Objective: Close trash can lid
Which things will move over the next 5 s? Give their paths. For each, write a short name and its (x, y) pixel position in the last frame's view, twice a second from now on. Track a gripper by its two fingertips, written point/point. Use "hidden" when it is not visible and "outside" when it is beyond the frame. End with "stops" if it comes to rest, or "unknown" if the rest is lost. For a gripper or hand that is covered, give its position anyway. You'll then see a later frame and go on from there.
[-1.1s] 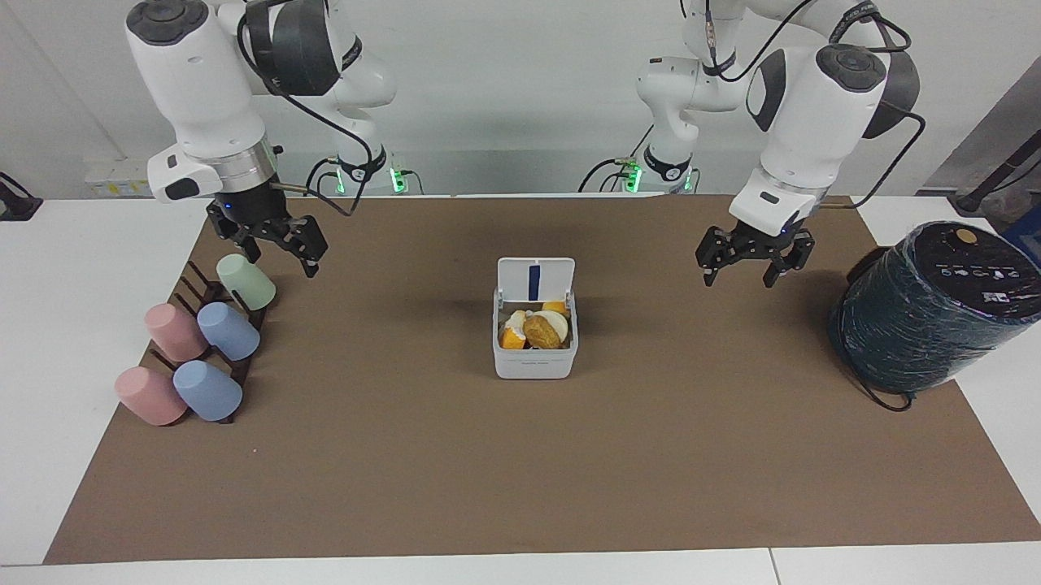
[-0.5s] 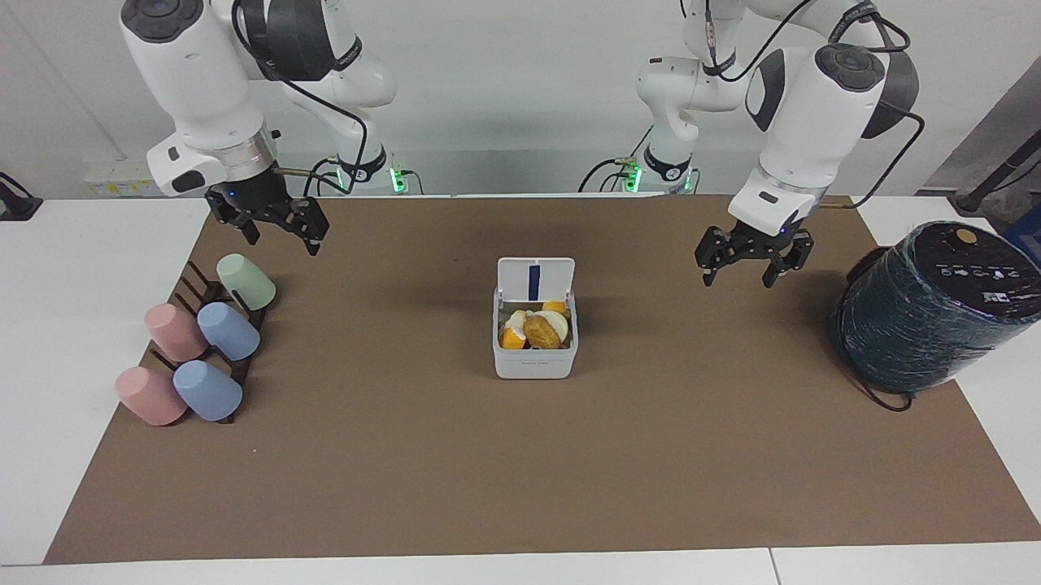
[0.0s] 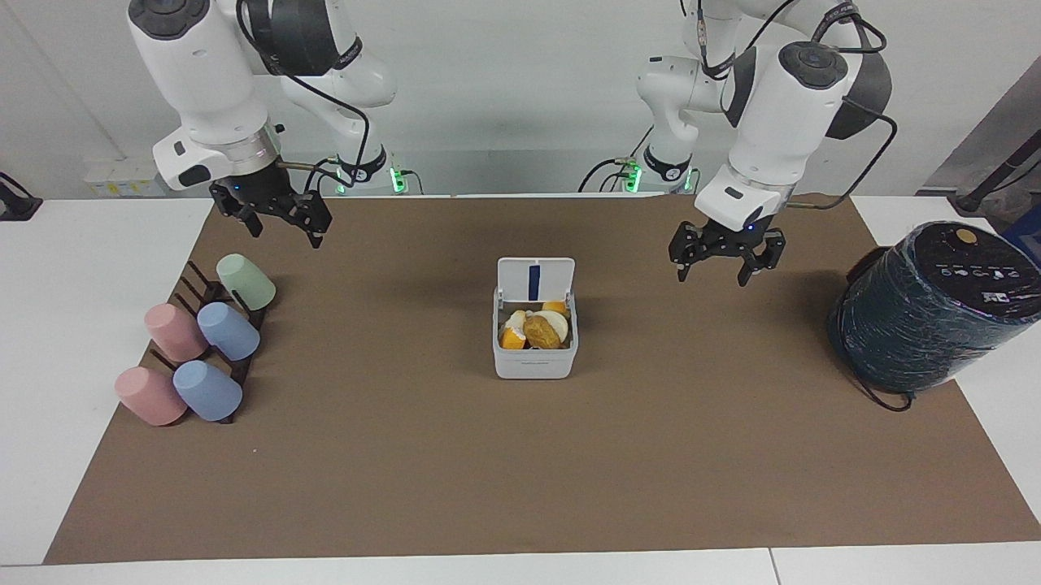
white trash can lid: (535, 280) (535, 280) (535, 280) (535, 280) (535, 281) (535, 290) (535, 308) (535, 318) stops
right gripper: (682, 281)/(742, 284) (645, 274)/(705, 279) (577, 250)/(630, 253) (562, 242)/(581, 242) (538, 254)/(544, 254) (537, 277)/(542, 277) (543, 313)/(548, 313) (537, 330)/(542, 330) (538, 331)/(543, 331) (552, 331)/(557, 331) (608, 335)/(614, 335)

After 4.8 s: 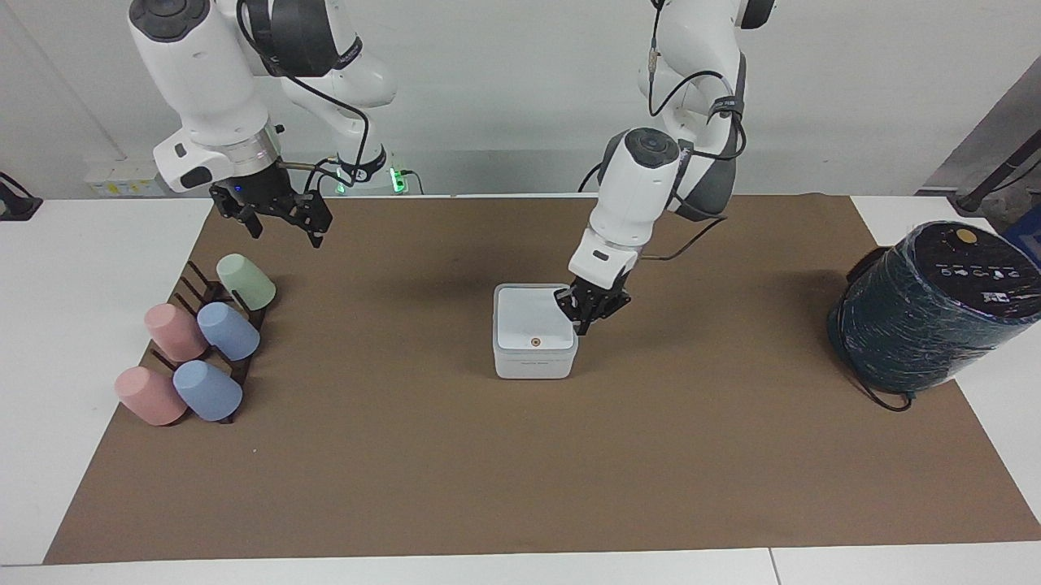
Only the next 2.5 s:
right gripper: (577, 335)/(582, 335) (659, 335)/(666, 335) (697, 313)/(730, 312) (729, 281)/(788, 283) (747, 273)/(809, 275) (753, 275)/(815, 275)

